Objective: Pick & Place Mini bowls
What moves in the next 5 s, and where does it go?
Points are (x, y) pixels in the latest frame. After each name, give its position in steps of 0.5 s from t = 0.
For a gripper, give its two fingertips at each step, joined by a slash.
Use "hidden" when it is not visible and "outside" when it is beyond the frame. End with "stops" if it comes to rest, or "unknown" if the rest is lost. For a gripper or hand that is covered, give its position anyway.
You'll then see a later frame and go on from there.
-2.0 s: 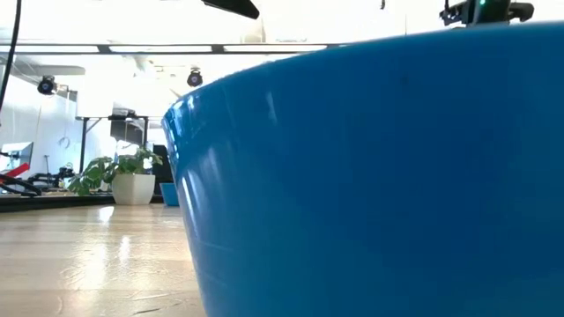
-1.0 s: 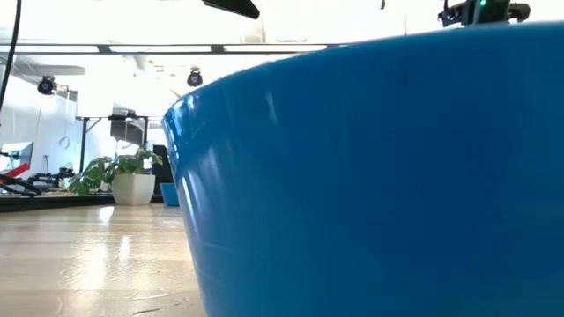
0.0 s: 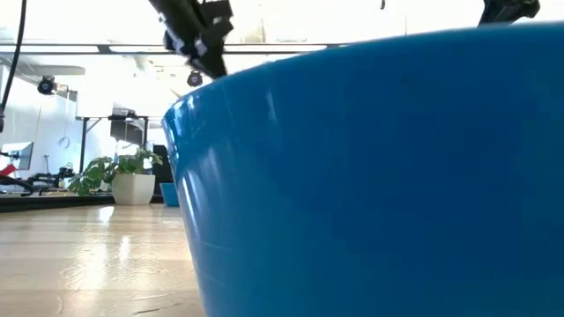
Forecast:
robot's left gripper: (225, 82)/(228, 82) (200, 108)/(204, 108) (202, 129)/(206, 129) (199, 160)/(202, 161) (204, 176)/(208, 177) (203, 182)/(207, 183) (209, 175)/(213, 176) (200, 177)/(204, 178) (193, 184)/(197, 185) (189, 190)/(189, 190) (237, 153)/(237, 153)
robot's right gripper: (473, 59)/(475, 60) (463, 54)/(464, 56) stops

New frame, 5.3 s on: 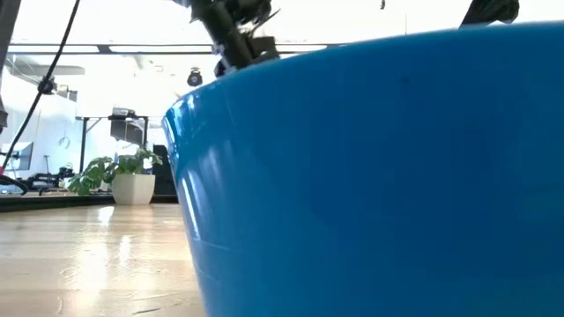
robot's left gripper: (266, 107)/(266, 107) (323, 72)/(323, 72) (349, 65)/(349, 65) (358, 63)/(358, 63) (355, 74)/(355, 74) (354, 73)/(356, 73) (356, 69)/(358, 69) (353, 74)/(354, 74) (350, 63)/(350, 63) (323, 26)/(323, 26) (285, 8)/(285, 8)
robot's right gripper: (457, 51)/(458, 53) (457, 51)/(458, 53) (457, 52)/(458, 54) (457, 52)/(458, 54) (457, 52)/(458, 54) (457, 52)/(458, 54) (458, 52)/(458, 53) (457, 52)/(458, 54) (458, 51)/(459, 53) (463, 56)/(462, 59) (462, 66)/(460, 70)

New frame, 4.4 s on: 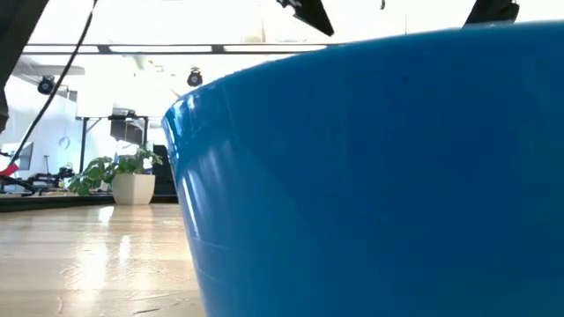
blue mini bowl: (405, 180) (405, 180) (405, 180) (405, 180) (405, 180) (405, 180) (384, 166) (349, 121) (339, 61) (329, 28) (328, 39)
robot's left gripper: (329, 31)/(329, 31) (291, 10)/(291, 10) (270, 33)/(270, 33) (274, 51)/(272, 49) (294, 96)/(290, 91) (325, 130)/(322, 123) (313, 164)/(310, 158) (298, 188)/(295, 185) (327, 78)/(327, 78) (313, 43)/(313, 43) (307, 31)/(307, 31)
robot's right gripper: (461, 50)/(461, 53) (464, 67)/(463, 70) (458, 62)/(456, 66) (461, 61)/(458, 66) (460, 60)/(457, 65) stops

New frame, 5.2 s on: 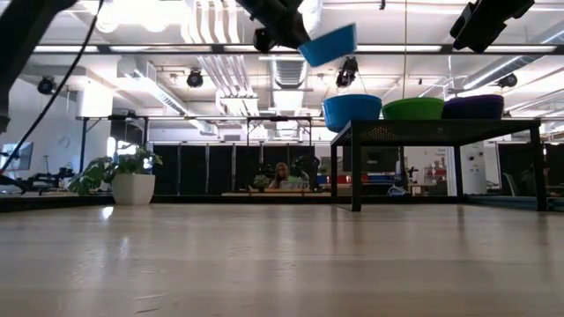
blue mini bowl: (329, 46) (340, 71) (347, 86) (348, 86) (349, 86) (349, 88) (351, 100) (352, 104) stops
robot's left gripper: (312, 49)/(312, 49) (329, 80)/(329, 80) (329, 84)/(330, 84) (331, 83)/(331, 83) (331, 83)/(332, 83) (331, 83)/(331, 83) (331, 82)/(333, 81) (332, 73)/(335, 72) (333, 91)/(335, 90) (334, 48)/(336, 47) outside
robot's right gripper: (456, 61)/(452, 65) (456, 61)/(452, 65) (456, 61)/(453, 65) (456, 61)/(453, 65) (456, 61)/(453, 65) (456, 61)/(453, 64) (456, 61)/(453, 64) (456, 61)/(452, 64) (455, 61)/(452, 65) (469, 64)/(465, 69) (530, 57)/(521, 63)

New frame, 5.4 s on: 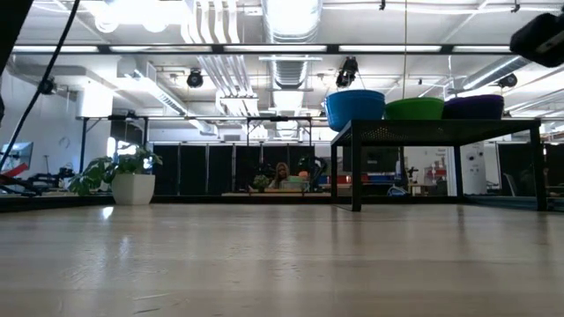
green mini bowl: hidden hidden hidden hidden hidden hidden hidden hidden hidden (543, 50) (503, 50)
robot's right gripper: outside outside outside outside outside outside outside outside outside (553, 132)/(553, 132) (462, 68)/(462, 68)

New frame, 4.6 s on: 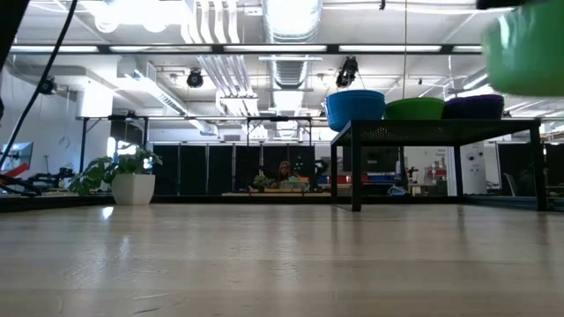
green mini bowl: (543, 50) (493, 51) (442, 51) (421, 65) (418, 87) (417, 101) stops
robot's right gripper: (523, 111)/(523, 112) (455, 63)/(455, 63) (437, 60)/(437, 61) (427, 92)/(427, 92) (423, 105)/(423, 105) (418, 103)/(423, 102) (421, 95)/(426, 96) (429, 108)/(429, 108) (431, 90)/(431, 90) (422, 106)/(422, 106) (420, 106)/(422, 106)

